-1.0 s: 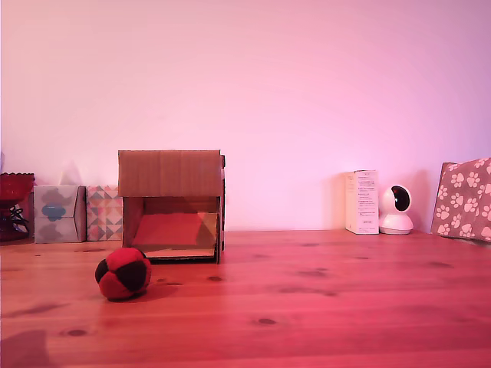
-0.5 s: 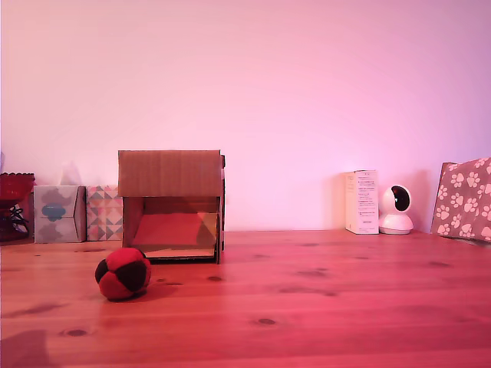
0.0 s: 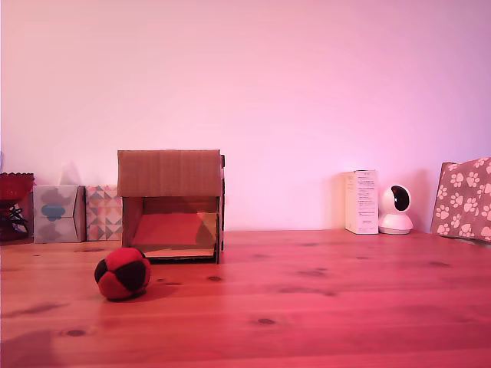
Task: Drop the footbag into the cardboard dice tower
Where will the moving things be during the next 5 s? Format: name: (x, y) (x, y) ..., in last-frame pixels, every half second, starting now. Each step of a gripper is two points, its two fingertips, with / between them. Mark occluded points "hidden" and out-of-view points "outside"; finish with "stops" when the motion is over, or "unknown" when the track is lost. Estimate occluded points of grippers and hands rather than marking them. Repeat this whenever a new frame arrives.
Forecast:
red and black footbag: (123, 274) (123, 274) (123, 274) (123, 274) (123, 274) (123, 274) (122, 268) (114, 173) (125, 88) (151, 55) (156, 132)
black robot gripper: outside outside (13, 176)/(15, 173) (64, 200)/(66, 196) (115, 224)/(117, 220) (136, 276)/(154, 270) (136, 279)/(147, 271) (130, 181)/(137, 175) (140, 97)/(145, 92) (162, 54)/(169, 50) (160, 85)/(177, 81)

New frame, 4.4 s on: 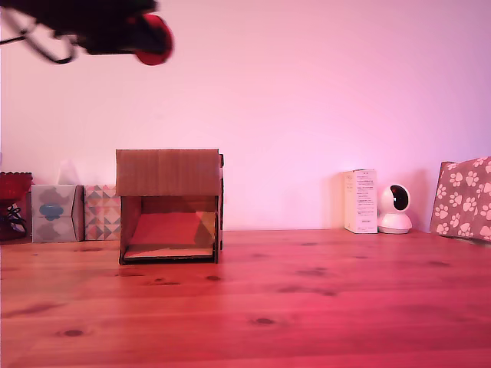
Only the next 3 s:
red and black footbag: (150, 40) (155, 117) (160, 193) (163, 255) stops
black robot gripper: (163, 48)/(168, 44) (160, 79)/(175, 75) (158, 111)/(183, 107) (159, 137)/(186, 133) (169, 123)/(177, 121) (144, 134)/(147, 132) (112, 144)/(115, 141)

